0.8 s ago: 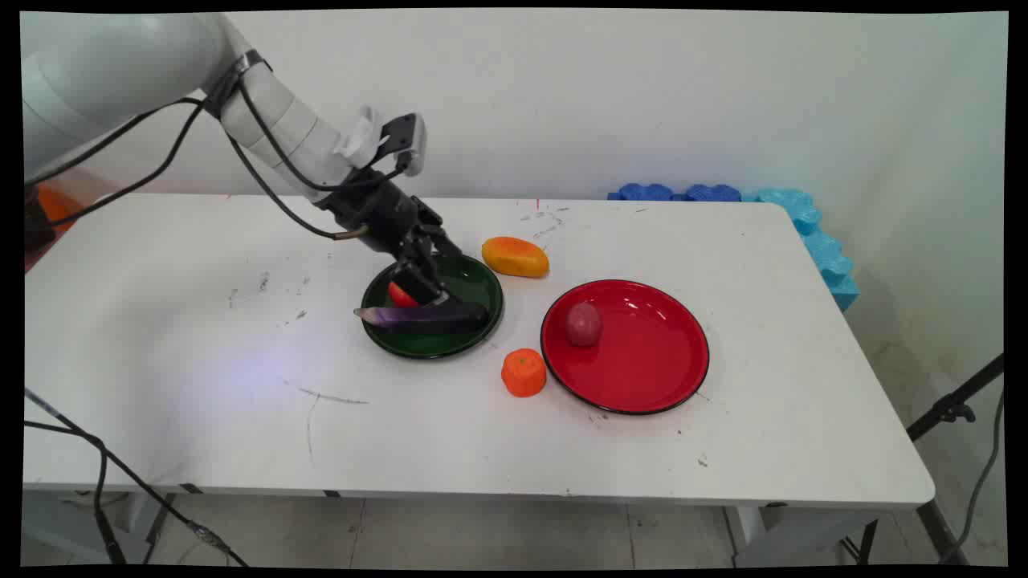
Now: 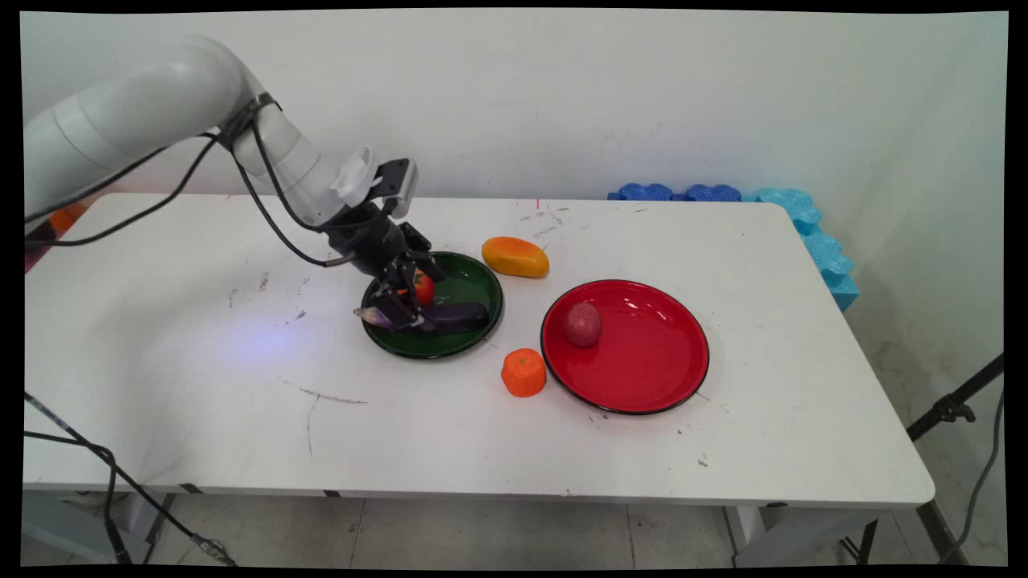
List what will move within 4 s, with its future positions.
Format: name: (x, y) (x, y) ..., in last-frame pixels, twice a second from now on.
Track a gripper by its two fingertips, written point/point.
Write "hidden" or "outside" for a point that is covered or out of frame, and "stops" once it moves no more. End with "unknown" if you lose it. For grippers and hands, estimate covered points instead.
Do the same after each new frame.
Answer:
purple eggplant: (424, 318) (425, 319) (426, 319) (428, 314) (436, 299) (449, 309) (462, 345) (472, 386) (480, 422)
black robot gripper: (418, 324)/(443, 279) (427, 327)/(447, 293) (436, 329)/(451, 306) (440, 323)/(454, 302) (450, 308)/(463, 287) (465, 317)/(478, 295) (478, 354)/(491, 329) (488, 397)/(500, 371) (496, 435)/(508, 408)

